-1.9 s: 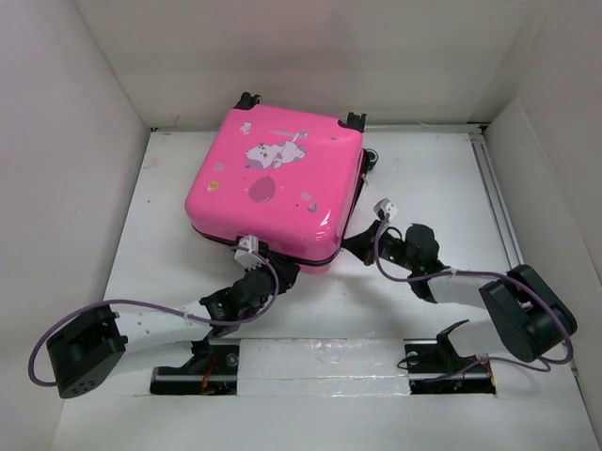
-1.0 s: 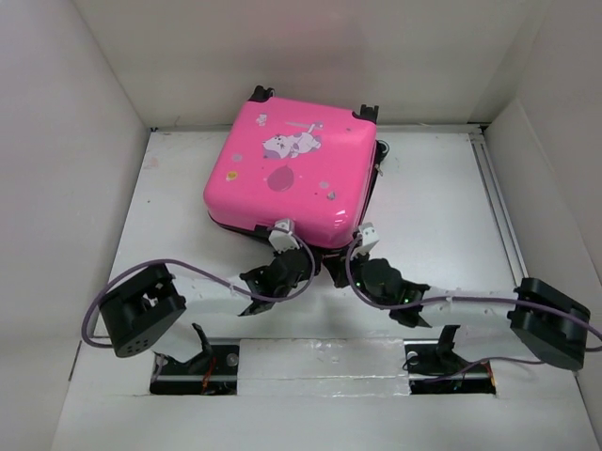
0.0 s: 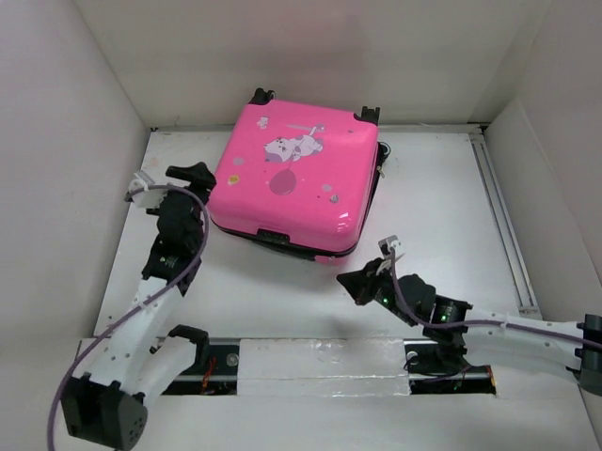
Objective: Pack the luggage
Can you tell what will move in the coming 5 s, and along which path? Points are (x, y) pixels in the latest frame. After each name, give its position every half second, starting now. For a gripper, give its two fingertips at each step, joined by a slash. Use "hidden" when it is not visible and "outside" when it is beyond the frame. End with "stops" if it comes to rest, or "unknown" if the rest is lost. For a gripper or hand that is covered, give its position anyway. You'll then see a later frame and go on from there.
pink hard-shell suitcase: (296, 178) (296, 178) (305, 175) (309, 174) (317, 173) (331, 171) stops
robot's left gripper: (186, 186)/(202, 164) (198, 195)/(208, 175) (216, 189)/(224, 172) (227, 195)/(235, 181) (236, 197)/(246, 184) (259, 206)/(270, 196) (258, 211)/(270, 200) (258, 211)/(270, 200) (259, 210)/(271, 200) (260, 209)/(272, 199) (253, 203)/(264, 193)
robot's right gripper: (337, 276)/(337, 276) (325, 281)/(340, 274) (331, 255)/(346, 253) (348, 250)/(348, 250) (339, 256)/(339, 256) (318, 269)/(318, 269) (376, 231)/(386, 233) (377, 234)/(386, 234) (376, 235)/(383, 235) (376, 234)/(376, 234) (341, 256)/(341, 256)

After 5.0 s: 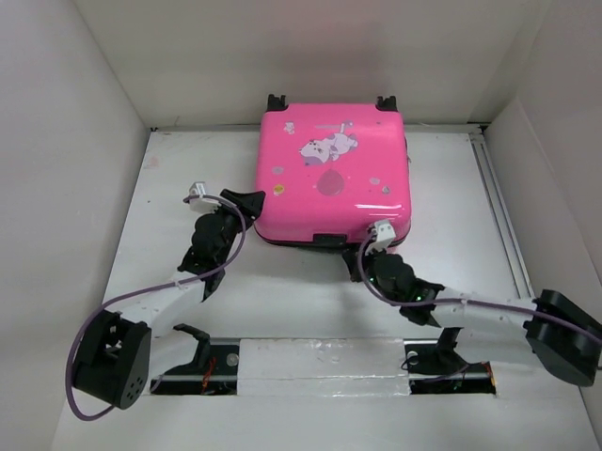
pink hard-shell suitcase: (333, 175) (335, 177) (339, 179) (344, 179) (347, 180) (349, 181) (352, 194) (348, 197) (345, 195) stops
robot's left gripper: (253, 203)/(264, 193) (254, 199)/(266, 188) (259, 200)/(283, 186) (239, 155)/(258, 133) (271, 112)/(287, 94) (285, 105)/(290, 96) (267, 130)/(270, 122) (231, 178)/(234, 168) (230, 190)/(240, 172) (237, 180)/(238, 160) (234, 175)/(229, 160)
robot's right gripper: (341, 256)/(341, 256) (304, 252)/(304, 252) (283, 274)/(283, 274) (328, 298)/(328, 298) (333, 298)/(346, 290) (334, 297)/(348, 288) (353, 276)/(371, 269) (384, 228)/(405, 225) (373, 219)/(391, 213) (368, 228)/(385, 220) (367, 228)/(383, 220)

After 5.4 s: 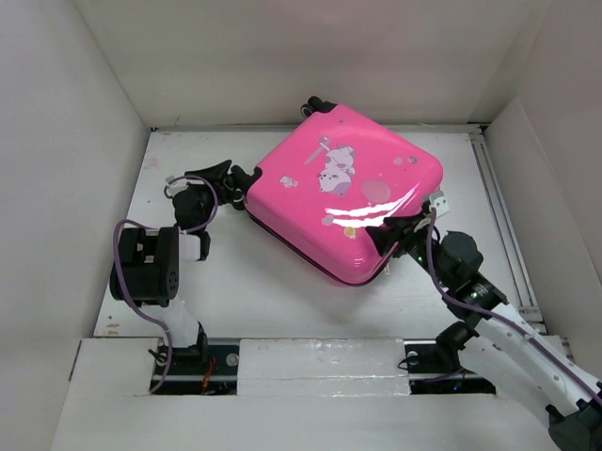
pink hard-shell suitcase: (342, 193) (342, 193) (336, 188) (328, 182) (325, 182) (325, 182) (324, 181) (324, 180) (321, 188) (314, 183) (309, 176)
robot's left gripper: (235, 175)/(230, 161) (237, 173)/(232, 161) (232, 164)/(230, 151) (220, 136)/(220, 122) (218, 141)/(218, 127) (215, 147)/(217, 132) (215, 151)/(217, 137) (216, 161)/(217, 146) (213, 160)/(214, 146) (199, 166)/(199, 152) (209, 207)/(209, 195)
robot's right gripper: (366, 228)/(382, 220) (366, 229)/(383, 221) (389, 255)/(393, 254) (356, 255)/(365, 252) (366, 260)/(378, 257) (362, 250)/(371, 247) (363, 247)/(363, 247) (351, 271)/(351, 271) (320, 284)/(320, 284) (318, 288)/(318, 288) (370, 249)/(370, 249)

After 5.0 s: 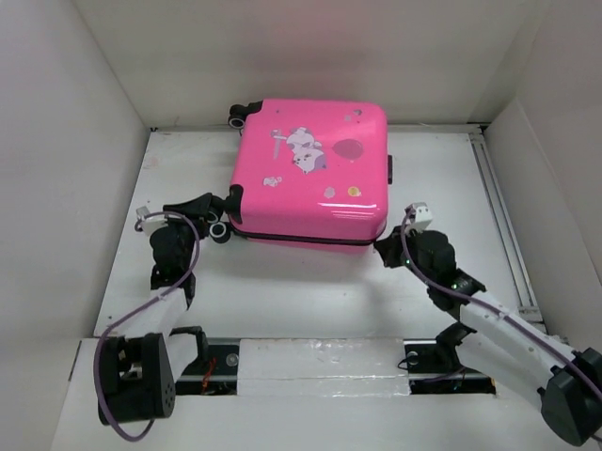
pink hard-shell suitcase: (309, 175) (322, 176) (339, 174) stops
robot's left gripper: (210, 205)/(210, 194) (225, 207)/(227, 196) (247, 214)/(250, 205) (247, 186)/(247, 184) (237, 212)/(247, 197) (245, 226)/(255, 215) (251, 236)/(260, 225) (255, 232)/(263, 222) (256, 229)/(262, 221) (257, 223)/(263, 216) (255, 220)/(260, 212)
robot's right gripper: (372, 243)/(372, 243) (332, 242)/(332, 242) (355, 244)/(358, 243) (378, 244)/(392, 243) (372, 250)/(386, 247) (369, 252)/(383, 248) (367, 251)/(382, 247) (366, 251)/(380, 247) stops

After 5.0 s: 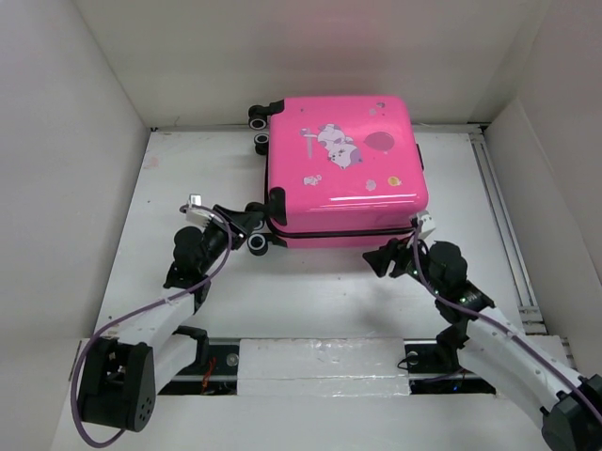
pink hard-shell suitcase: (342, 172) (336, 165) (335, 164) (336, 163) (337, 160) (340, 161) (355, 168) (378, 173) (379, 175) stops
robot's left gripper: (255, 220)/(260, 212) (243, 188)/(249, 178) (243, 187)/(248, 177) (247, 196)/(253, 186) (250, 197)/(255, 187) (253, 202)/(259, 192) (260, 205)/(266, 195) (293, 220)/(301, 213) (287, 218)/(307, 204) (266, 146)/(279, 124) (283, 127)/(292, 105)
robot's right gripper: (363, 254)/(379, 248) (385, 241)/(390, 240) (396, 232)/(410, 232) (398, 221)/(410, 222) (409, 210)/(409, 210) (402, 217)/(402, 217) (372, 249)/(372, 249) (304, 238)/(304, 238) (310, 243)/(310, 243) (314, 251)/(314, 251) (314, 256)/(314, 256)

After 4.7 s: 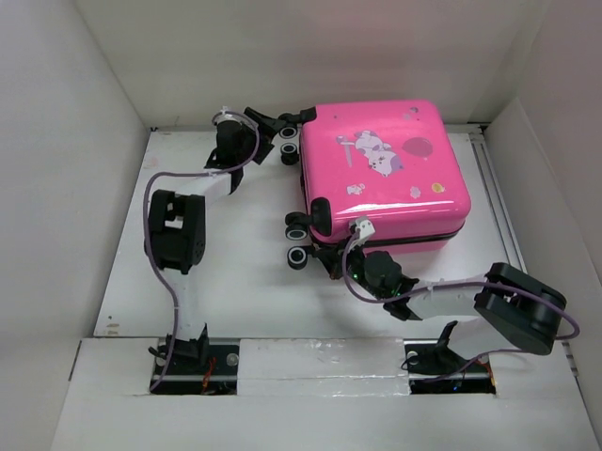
pink hard-shell suitcase: (381, 178) (380, 180) (379, 183) (341, 176) (348, 173) (354, 174) (357, 171) (358, 170) (360, 173) stops
robot's left gripper: (272, 144)/(285, 122) (287, 128)/(293, 111) (283, 129)/(285, 117) (228, 181)/(228, 170) (245, 205)/(250, 196) (307, 237)/(315, 232) (308, 231)/(317, 225) (303, 225)/(314, 219) (325, 240)/(336, 237) (296, 232)/(324, 227) (253, 244)/(271, 237)
robot's right gripper: (314, 253)/(314, 253) (315, 257)/(315, 257) (319, 261)/(319, 261) (341, 256)/(341, 256) (354, 240)/(354, 240) (307, 253)/(307, 253) (293, 243)/(293, 243) (284, 240)/(284, 240) (281, 272)/(281, 272) (263, 280)/(274, 270) (292, 300)/(315, 283)

